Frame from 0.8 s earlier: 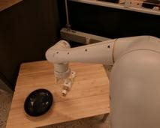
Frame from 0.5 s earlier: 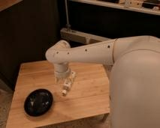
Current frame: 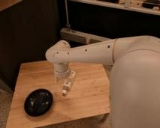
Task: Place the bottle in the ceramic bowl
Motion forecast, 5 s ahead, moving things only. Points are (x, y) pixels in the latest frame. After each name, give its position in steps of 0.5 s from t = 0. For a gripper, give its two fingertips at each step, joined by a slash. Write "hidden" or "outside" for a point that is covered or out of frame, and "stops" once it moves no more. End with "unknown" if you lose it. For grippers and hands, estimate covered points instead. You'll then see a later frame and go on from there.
clear plastic bottle with white cap: (68, 83) (68, 83) (68, 83) (68, 83) (68, 83) (68, 83) (68, 83) (68, 83) (68, 83) (67, 82) (65, 82)
robot's right gripper: (57, 83)/(72, 82) (57, 83)/(72, 82) (57, 83)/(72, 82) (57, 83)/(72, 82) (58, 81)/(73, 80) (62, 78)/(75, 79) (61, 79)/(74, 80) (60, 81)/(73, 82) (59, 81)/(72, 82) (59, 82)/(72, 83) (60, 84)/(70, 84)

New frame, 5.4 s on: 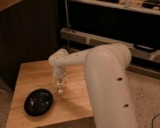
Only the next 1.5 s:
clear plastic bottle with white cap: (61, 81) (45, 87) (33, 98) (35, 100)
robot's right gripper: (59, 82)/(62, 82) (46, 89)/(48, 88) (29, 105)/(39, 96) (28, 109)/(43, 94)

